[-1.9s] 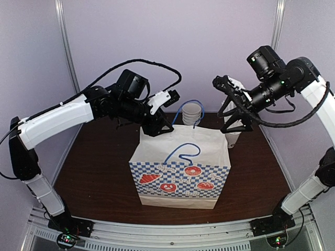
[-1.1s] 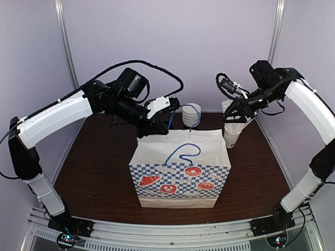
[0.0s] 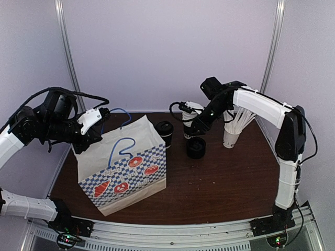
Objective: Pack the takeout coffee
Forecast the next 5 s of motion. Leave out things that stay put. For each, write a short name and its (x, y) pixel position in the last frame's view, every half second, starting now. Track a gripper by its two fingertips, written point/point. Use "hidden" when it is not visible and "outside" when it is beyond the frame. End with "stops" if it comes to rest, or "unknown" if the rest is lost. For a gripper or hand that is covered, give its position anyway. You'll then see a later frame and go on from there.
robot's left gripper: (100, 137)/(101, 139) (92, 126)/(101, 139) (93, 124)/(104, 139) (95, 125)/(106, 139) (98, 125)/(108, 139) (99, 125)/(109, 139) (99, 124)/(109, 139) (99, 124)/(109, 138) (100, 126)/(110, 140) (102, 127)/(112, 141) (102, 127)/(112, 141)
robot's right gripper: (190, 135)/(194, 128) (162, 131)/(172, 119) (159, 133)/(171, 123) (155, 129)/(166, 120) (155, 130)/(166, 121) (156, 130)/(167, 121) (155, 130)/(167, 120) (158, 133)/(170, 123) stops

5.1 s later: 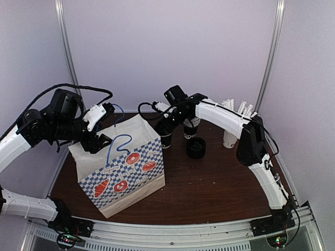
black lidded coffee cup: (164, 134) (181, 130) (204, 170) (202, 172) (201, 172) (201, 172) (201, 172) (201, 172) (202, 170) (203, 159) (201, 142)
robot's left gripper: (102, 127)/(112, 141) (101, 121)/(112, 135) (103, 116)/(115, 129) (100, 115)/(112, 127) (98, 117)/(110, 129) (96, 118)/(108, 130) (95, 122)/(107, 134) (95, 123)/(107, 134) (96, 124)/(108, 136) (101, 110)/(114, 122) (95, 117)/(108, 127)
robot's right gripper: (159, 131)/(169, 123) (180, 126)/(188, 115) (203, 169)/(205, 155) (200, 170)/(204, 155) (207, 164)/(204, 145) (212, 168)/(197, 151) (211, 172)/(196, 157) (209, 173)/(195, 159) (210, 171)/(198, 159) (213, 167)/(204, 153) (209, 144)/(203, 127)

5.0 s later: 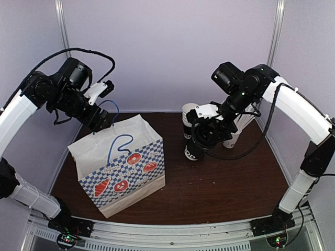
blue checkered paper bag: (120, 165) (120, 165) (130, 151) (144, 147) (144, 147) (148, 152) (150, 155) (151, 158) (152, 160) (148, 153) (147, 146)
black lidded coffee cup: (200, 142) (202, 140) (196, 98) (169, 108) (173, 147) (175, 154) hidden hidden hidden hidden hidden
brown cardboard cup carrier: hidden hidden hidden (142, 157) (145, 163) (146, 165) (146, 164) (145, 163) (145, 163) (144, 162) (144, 161)
robot's left gripper: (96, 115)/(110, 125) (96, 131)/(103, 135) (112, 125)/(112, 125) (131, 123)/(131, 124) (135, 122)/(136, 123) (132, 120)/(138, 125) (125, 107)/(130, 115) (121, 116)/(129, 124) (115, 118)/(123, 124) (114, 120)/(122, 125) (119, 122)/(125, 127)
robot's right gripper: (208, 144)/(203, 127) (209, 141)/(205, 124) (205, 100)/(206, 84) (183, 112)/(179, 91) (183, 158)/(173, 138) (183, 162)/(173, 142) (182, 172)/(172, 153) (171, 160)/(163, 141) (165, 155)/(158, 137) (165, 158)/(159, 142) (162, 160)/(156, 143)

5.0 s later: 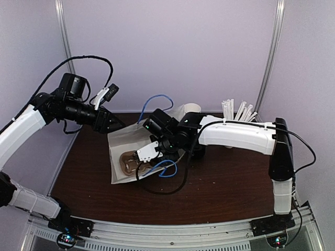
blue checkered paper bag: (147, 146) (146, 142) (146, 143) (148, 151) (153, 164) (153, 164) (153, 163) (153, 163) (153, 163) (155, 162) (151, 162)
robot's left gripper: (119, 122)/(125, 127) (119, 122)/(124, 127) (116, 119)/(121, 125) (113, 123)/(119, 127) (114, 123)/(121, 127) (114, 123)/(120, 126) (114, 124)/(120, 126) (114, 124)/(120, 126) (116, 126)/(123, 128) (128, 128)/(133, 131) (125, 109)/(130, 114)
robot's right gripper: (162, 160)/(156, 143) (158, 157)/(155, 141) (159, 155)/(157, 140) (163, 167)/(160, 153) (169, 177)/(165, 163) (170, 178)/(167, 165) (168, 179)/(167, 166) (168, 178)/(168, 163) (167, 177)/(168, 157) (166, 166)/(166, 144) (166, 142)/(164, 117)

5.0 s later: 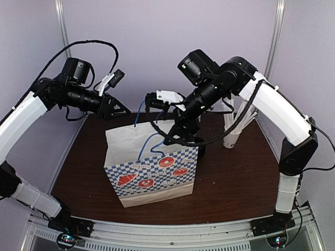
blue checkered paper bag: (151, 162) (151, 162) (152, 161) (155, 165) (160, 176) (161, 187) (161, 179) (158, 159) (155, 155) stops
black lidded coffee cup: hidden hidden hidden (171, 176) (175, 179) (176, 183) (176, 181) hidden hidden hidden hidden
robot's left gripper: (124, 110)/(130, 114) (133, 122)/(135, 124) (136, 126)/(136, 126) (139, 132)/(139, 132) (143, 152)/(143, 152) (147, 168)/(147, 168) (149, 155)/(149, 155) (142, 127)/(146, 133) (131, 102)/(143, 117) (97, 98)/(112, 105) (95, 112)/(109, 116)
robot's right gripper: (165, 144)/(163, 120) (197, 115)/(198, 93) (219, 108)/(226, 92) (219, 111)/(226, 96) (218, 113)/(225, 98) (216, 115)/(223, 101) (216, 115)/(222, 101) (220, 113)/(227, 100) (237, 101)/(248, 91) (257, 111)/(268, 109) (256, 116)/(262, 115)

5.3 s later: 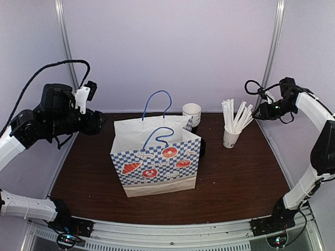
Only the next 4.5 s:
white wrapped straw: (241, 130) (241, 130) (241, 130) (245, 122) (252, 107) (225, 92) (191, 98) (148, 137) (147, 139) (150, 132)
robot's left gripper: (95, 114)/(108, 118) (96, 119)/(109, 123) (96, 119)/(109, 123) (96, 119)/(108, 123) (98, 120)/(110, 125) (92, 114)/(104, 117) (79, 117)/(91, 119) (76, 124)/(87, 125) (79, 127)/(91, 129) (105, 123)/(113, 128)
robot's right gripper: (253, 116)/(259, 117) (252, 117)/(255, 117) (251, 119)/(253, 119) (257, 114)/(257, 114) (279, 97)/(279, 97) (270, 70)/(270, 70) (216, 85)/(216, 85) (158, 121)/(158, 118) (152, 124)/(156, 106) (152, 113)/(157, 100)

